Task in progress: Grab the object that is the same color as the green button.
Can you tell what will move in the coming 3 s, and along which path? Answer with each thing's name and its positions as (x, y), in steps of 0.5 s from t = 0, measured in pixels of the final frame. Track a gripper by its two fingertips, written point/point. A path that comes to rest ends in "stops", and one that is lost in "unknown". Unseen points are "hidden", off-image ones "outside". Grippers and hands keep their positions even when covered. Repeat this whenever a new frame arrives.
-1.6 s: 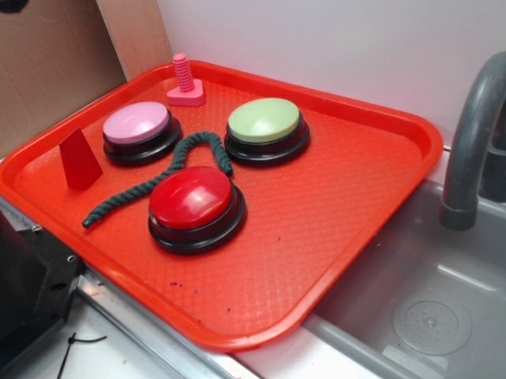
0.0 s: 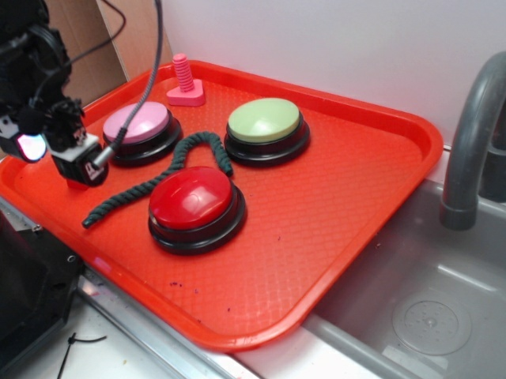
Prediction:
dark green rope: (171, 170) (171, 170) (171, 170) (170, 169) (166, 169) (155, 148) (147, 126)
red wedge block: (80, 160) hidden hidden hidden hidden hidden (115, 176)
robot's right gripper: (43, 155)/(93, 171) (56, 188)/(106, 203) (82, 204)/(122, 218) (100, 204)/(131, 215) (113, 208)/(129, 215) (99, 160)/(110, 164) (60, 30)/(74, 30)

